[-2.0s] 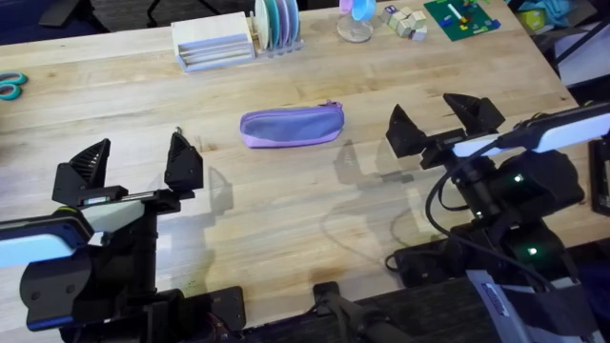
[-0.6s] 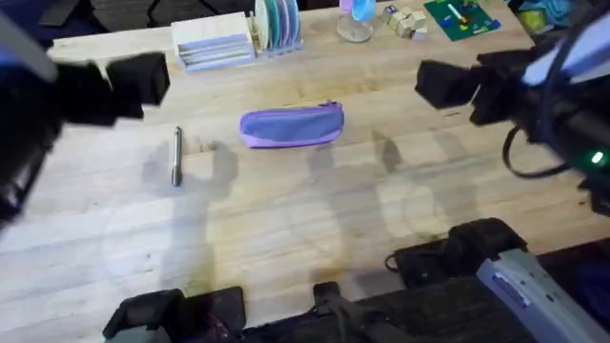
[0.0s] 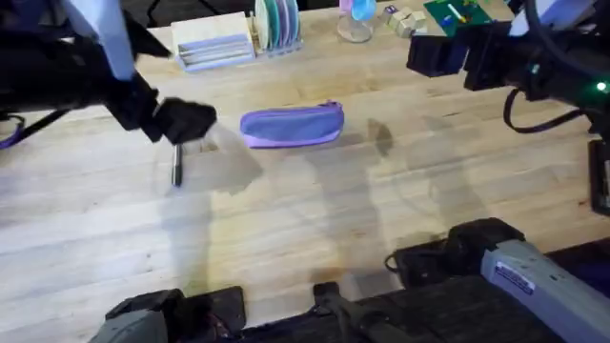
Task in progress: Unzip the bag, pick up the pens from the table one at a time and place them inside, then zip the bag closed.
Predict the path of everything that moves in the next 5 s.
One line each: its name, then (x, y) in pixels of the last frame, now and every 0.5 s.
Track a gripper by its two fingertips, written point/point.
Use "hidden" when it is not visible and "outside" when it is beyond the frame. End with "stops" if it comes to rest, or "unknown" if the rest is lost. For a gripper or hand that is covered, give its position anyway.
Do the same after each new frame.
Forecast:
left gripper: (172, 53)/(215, 114) (227, 79)/(242, 130) (249, 94)/(257, 137) (250, 101)/(257, 142) (255, 107)/(259, 138) (258, 114)/(261, 123) stops
right gripper: (407, 66)/(431, 50) (407, 66)/(431, 50) (407, 66)/(431, 50) (407, 66)/(431, 50) (406, 65)/(429, 49) (387, 60)/(400, 47) (351, 82)/(362, 69) (316, 104)/(324, 90) (321, 107)/(326, 97) (330, 108)/(333, 102) (334, 103)/(335, 98)

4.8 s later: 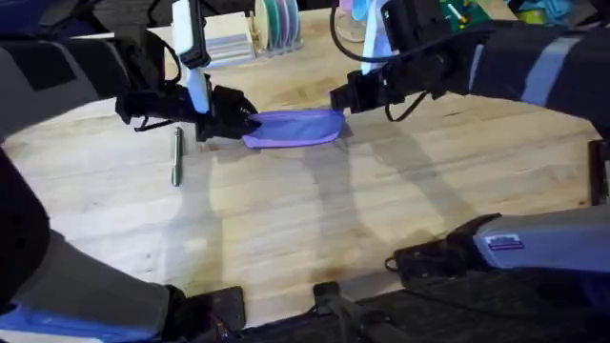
right gripper: (332, 108)/(334, 103) (336, 97)/(337, 92) (317, 104)/(318, 99) (297, 110)/(298, 105) (281, 111)/(282, 107) (290, 91)/(292, 87) (312, 85)/(314, 80) (284, 100)/(286, 95) (278, 102)/(280, 97) (324, 75)/(326, 71) (297, 87)/(299, 82)

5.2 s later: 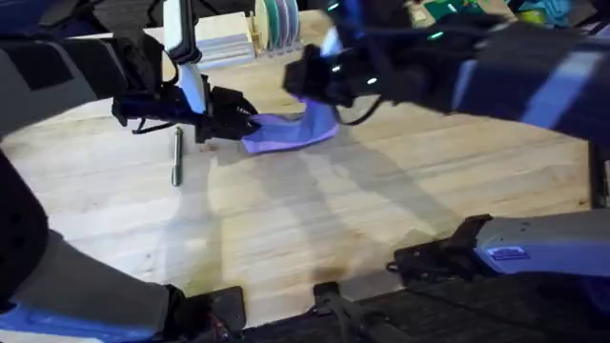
right gripper: (287, 91)/(289, 87) (232, 100)/(234, 96) (217, 88)/(219, 83) (288, 39)/(290, 32) (332, 72)/(338, 55) (308, 105)/(315, 86) (281, 124)/(290, 107) (288, 121)/(295, 108) (295, 118)/(299, 109) (302, 115)/(304, 111) (294, 113)/(296, 108)

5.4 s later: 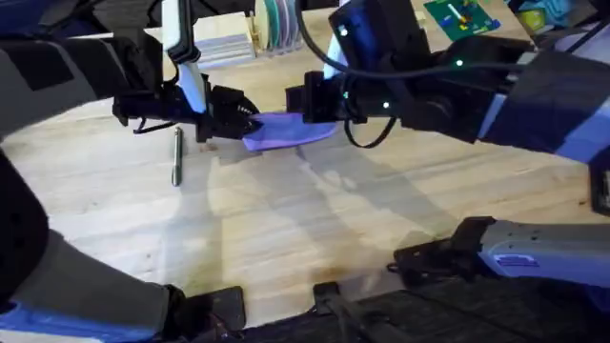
left gripper: (260, 113)/(264, 124) (260, 113)/(264, 124) (259, 114)/(263, 124) (259, 114)/(263, 124) (263, 105)/(268, 134) (256, 97)/(264, 140) (232, 86)/(244, 131) (208, 72)/(226, 121) stops
right gripper: (288, 111)/(290, 107) (258, 126)/(260, 120) (244, 131)/(246, 125) (245, 130)/(252, 114) (285, 110)/(288, 86) (318, 94)/(325, 75) (331, 93)/(342, 80) (338, 91)/(343, 81) (333, 90)/(337, 83) (319, 106)/(323, 99) (303, 114)/(307, 108)

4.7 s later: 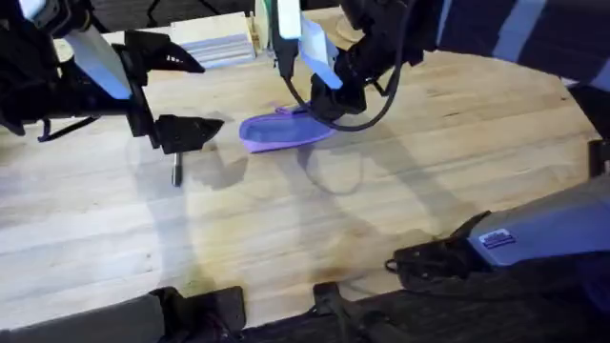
left gripper: (205, 71)/(224, 121) (205, 71)/(224, 121) (204, 72)/(224, 122) (204, 73)/(224, 123) (204, 74)/(224, 124) (182, 93)/(209, 129) (134, 112)/(185, 124) (119, 123)/(178, 122) (142, 136)/(196, 135) (157, 153)/(205, 151) (165, 154)/(195, 152)
right gripper: (314, 112)/(317, 106) (299, 115)/(303, 109) (300, 133)/(297, 102) (300, 135)/(300, 87) (294, 120)/(305, 72) (322, 64)/(349, 21) (332, 46)/(364, 6) (333, 48)/(366, 9) (336, 59)/(367, 23) (337, 69)/(368, 34) (339, 68)/(370, 34)

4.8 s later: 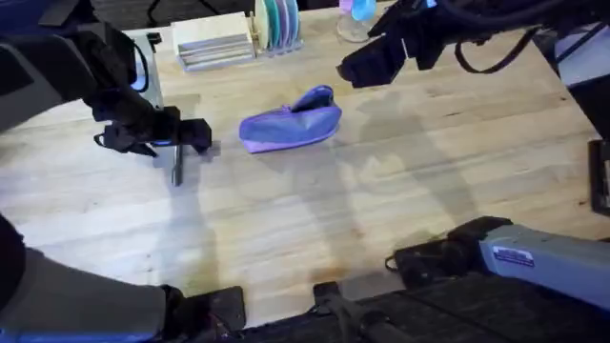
silver pen: (177, 156) (174, 156) (175, 116) (251, 43) (334, 68) (325, 103) (325, 98) (310, 117) hidden hidden hidden
left gripper: (157, 156)/(204, 153) (175, 151)/(181, 151) (175, 108)/(182, 109) (247, 44)/(253, 46) (333, 67)/(337, 73) (330, 97)/(333, 104) (331, 92)/(334, 100) (314, 114)/(317, 122) (308, 116)/(311, 125) (301, 119)/(304, 128) (323, 111)/(315, 148)
right gripper: (337, 69)/(368, 34) (341, 67)/(374, 32) (341, 67)/(374, 32) (349, 63)/(384, 27) (359, 62)/(397, 22) (359, 62)/(397, 22) (356, 63)/(394, 25) stops

